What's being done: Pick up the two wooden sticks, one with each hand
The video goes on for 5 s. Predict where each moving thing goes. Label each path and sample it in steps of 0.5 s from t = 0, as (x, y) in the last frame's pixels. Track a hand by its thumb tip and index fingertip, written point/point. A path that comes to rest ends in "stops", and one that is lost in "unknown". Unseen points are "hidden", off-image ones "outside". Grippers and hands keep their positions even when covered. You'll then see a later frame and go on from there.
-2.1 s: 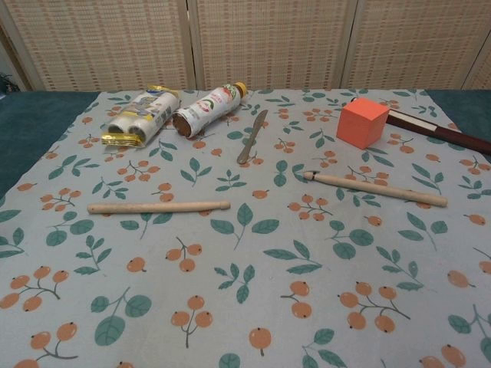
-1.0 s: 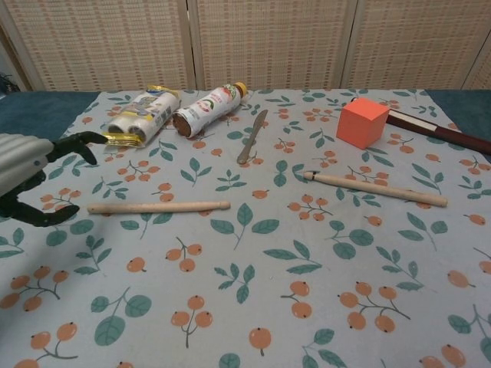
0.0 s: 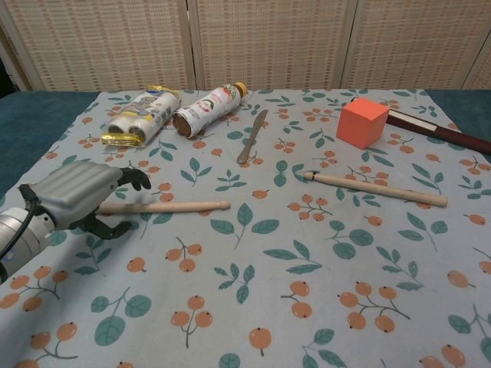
plain wooden drumstick: (159, 207) (159, 208) (159, 212) (157, 215) (150, 213) (118, 169) (77, 95) (61, 55) (47, 49) (30, 45) (20, 43)
left robot hand: (130, 224)/(149, 187) (134, 222)/(144, 198) (139, 225)/(144, 206) (138, 228)/(135, 214) (131, 225)/(128, 212) (103, 183)/(99, 168) (64, 112)/(58, 96) (45, 75)/(36, 58) (32, 69)/(21, 53) (17, 65)/(9, 48) (5, 64)/(0, 45)
right robot hand: outside outside outside outside outside outside outside (460, 178)/(439, 137) (410, 195)/(398, 168) (387, 198)/(380, 180) (384, 193)/(379, 181)

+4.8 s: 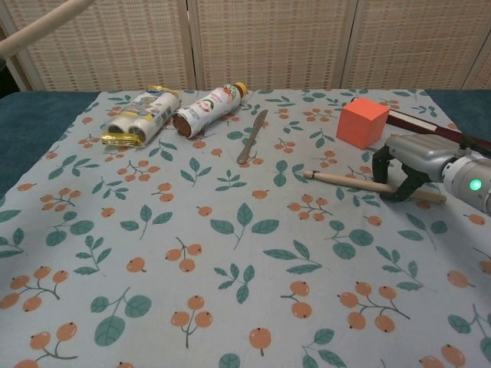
plain wooden drumstick: (18, 41) (21, 45) (29, 64) (64, 100) (135, 104) (162, 117) (123, 128) (46, 134) (67, 198) (46, 183) (68, 222)
wooden drumstick with black mark: (374, 186) (379, 186) (388, 167) (374, 132) (335, 88) (310, 85) (338, 99) (392, 125) (368, 163) (366, 153) (366, 153)
left robot hand: (5, 61)/(0, 44) (5, 67)/(0, 48) (13, 84)/(4, 67) (50, 117)/(43, 102) (124, 120)/(116, 106) (163, 119)/(154, 111) (128, 129)/(117, 122) (56, 136)/(44, 128) (66, 200)/(83, 170) (41, 186)/(65, 123) (68, 206)/(92, 126)
right robot hand: (381, 195)/(377, 182) (388, 191)/(383, 179) (394, 173)/(390, 162) (383, 139)/(379, 127) (350, 97)/(346, 83) (323, 93)/(320, 80) (348, 106)/(345, 93) (397, 131)/(395, 120) (396, 173)/(376, 147) (425, 146)/(397, 87) (467, 141)/(436, 74)

